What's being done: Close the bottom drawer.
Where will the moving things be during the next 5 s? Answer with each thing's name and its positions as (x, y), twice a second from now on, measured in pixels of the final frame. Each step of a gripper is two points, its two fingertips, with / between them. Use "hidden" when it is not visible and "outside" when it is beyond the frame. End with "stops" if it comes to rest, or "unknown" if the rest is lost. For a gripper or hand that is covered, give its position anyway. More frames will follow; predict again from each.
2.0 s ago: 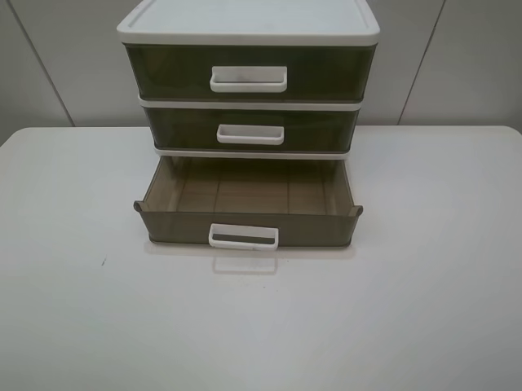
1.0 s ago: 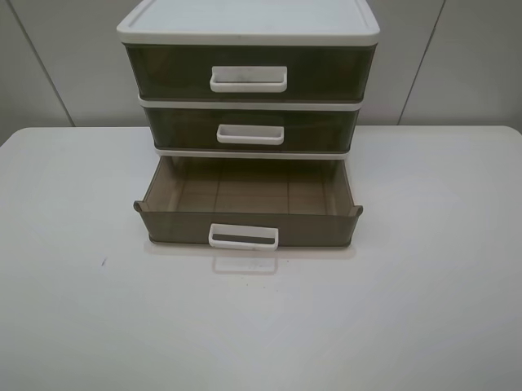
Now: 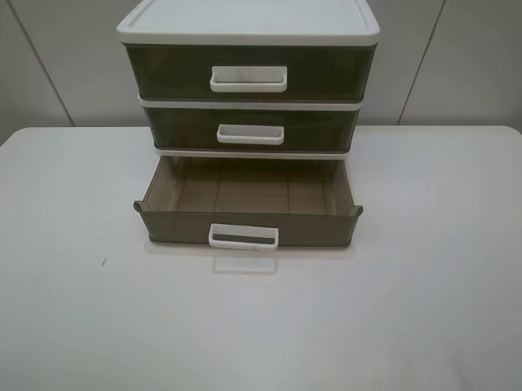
translucent olive drawer with white handle: (249, 201) (249, 201) (249, 201) (249, 201) (249, 201) (249, 201) (249, 201) (249, 201) (249, 200) (251, 196) (253, 190)
black robot gripper: outside (334, 119)/(334, 110) (277, 193)/(277, 184) (285, 206)/(287, 200) (294, 219)/(298, 216) (268, 233)/(272, 229) (252, 239)/(256, 235) (244, 238)/(248, 235) (238, 235)/(243, 232) (246, 220)/(251, 217) (254, 205)/(258, 201)

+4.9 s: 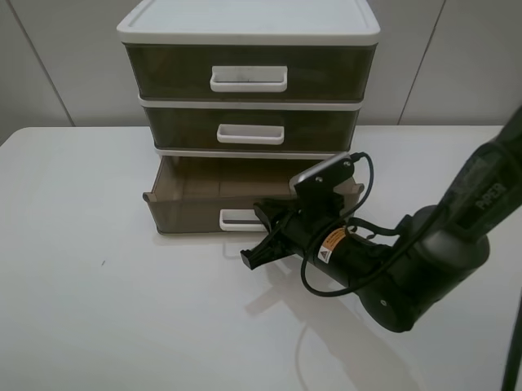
translucent olive drawer with white handle: (253, 191) (252, 180) (252, 175) (252, 170) stops
black robot gripper: (254, 208)/(258, 204) (253, 191)/(258, 188) (248, 185)/(253, 182) (243, 178)/(248, 176) (241, 175)/(245, 173) (244, 172)/(249, 169) (246, 170)/(251, 167) outside outside outside outside

